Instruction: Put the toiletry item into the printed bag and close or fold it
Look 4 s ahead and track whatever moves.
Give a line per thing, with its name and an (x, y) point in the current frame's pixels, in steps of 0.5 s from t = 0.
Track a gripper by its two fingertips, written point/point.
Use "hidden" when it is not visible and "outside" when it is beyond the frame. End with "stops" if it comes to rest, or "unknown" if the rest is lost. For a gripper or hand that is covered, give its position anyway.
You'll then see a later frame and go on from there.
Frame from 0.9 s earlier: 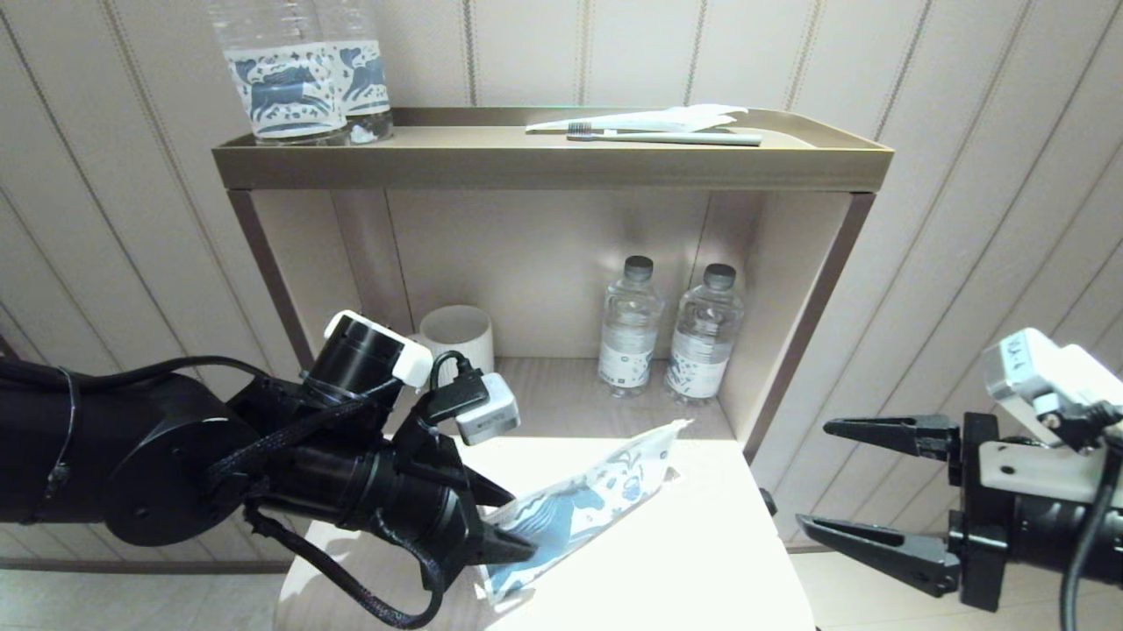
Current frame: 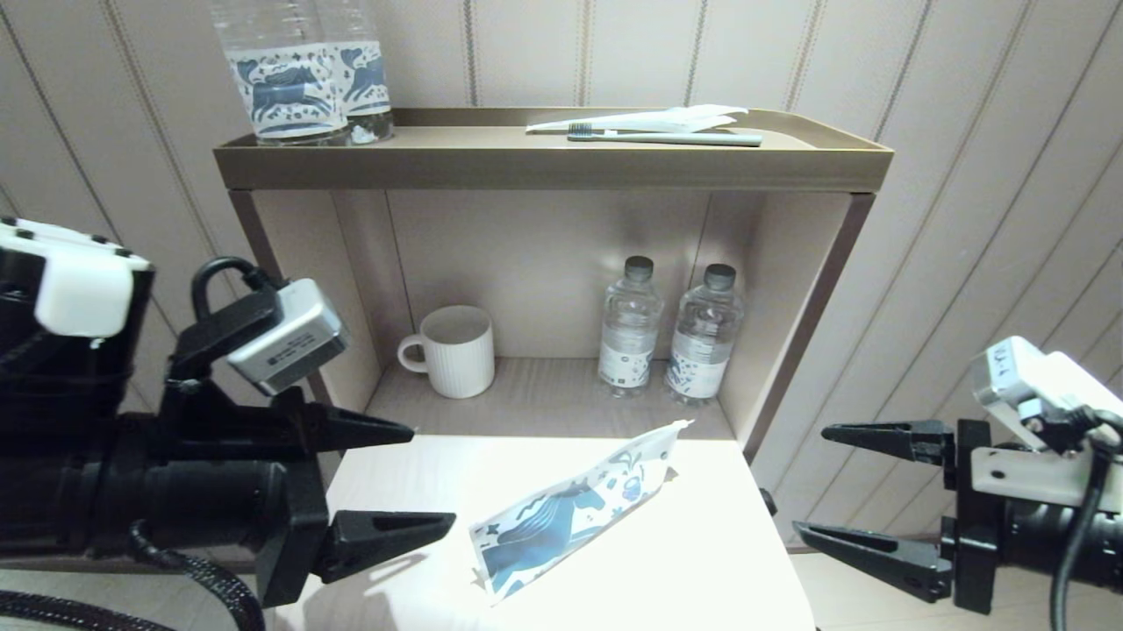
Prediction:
robot's left gripper: (415, 445)/(459, 533) (220, 534)/(222, 536) outside outside outside outside outside outside outside
robot's right gripper: (793, 530)/(823, 434) (849, 542)/(899, 465) (1070, 583)/(1121, 561) outside outside outside outside outside outside

